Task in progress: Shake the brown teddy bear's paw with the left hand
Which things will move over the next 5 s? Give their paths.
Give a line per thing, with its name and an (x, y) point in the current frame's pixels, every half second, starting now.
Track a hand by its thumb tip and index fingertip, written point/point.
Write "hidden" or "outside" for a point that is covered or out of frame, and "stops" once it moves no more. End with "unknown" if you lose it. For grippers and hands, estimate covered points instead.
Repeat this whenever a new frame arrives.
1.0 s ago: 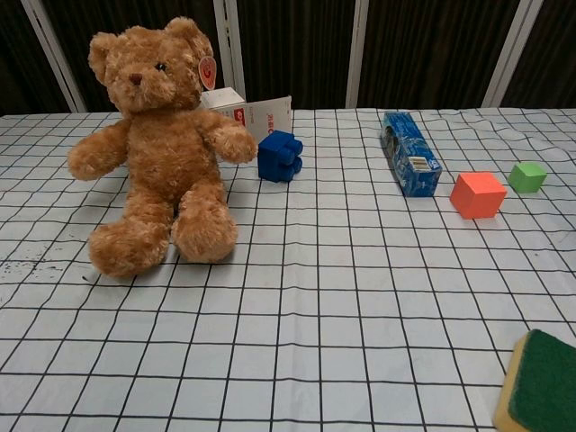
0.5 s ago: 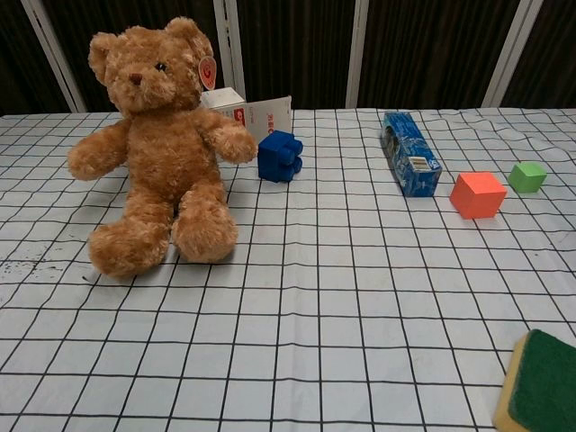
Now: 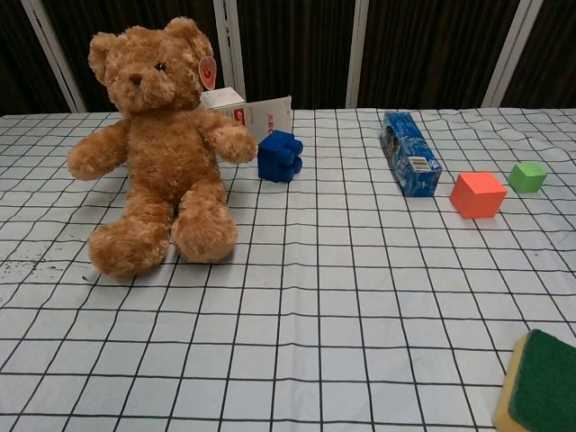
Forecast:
brown teddy bear: (162, 152) (162, 152) (162, 152) (162, 152) (162, 152) (162, 152) (163, 152) (162, 152) (159, 151) (160, 152) (150, 153)
black robot hand with orange thumb: outside outside (29, 142)/(37, 128) (66, 144)/(70, 133) (88, 155)/(86, 144) (95, 158)/(91, 146) (98, 158)/(94, 145) (99, 157)/(94, 142) (94, 153)/(88, 139) (91, 147)/(85, 132) (82, 154)/(75, 141)

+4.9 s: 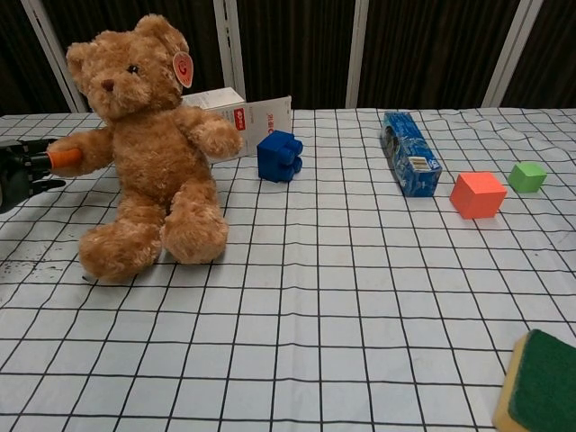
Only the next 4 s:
brown teddy bear: (148, 153) (155, 155) (165, 154) (154, 155) (161, 156) (156, 156) (155, 156) stops
black robot hand with orange thumb: (81, 156)/(75, 142) (85, 149)/(76, 134) (97, 143)/(88, 128) (94, 159)/(88, 145) (101, 156)/(95, 141) (96, 162)/(91, 147) (90, 157)/(86, 139) (92, 159)/(66, 117) outside

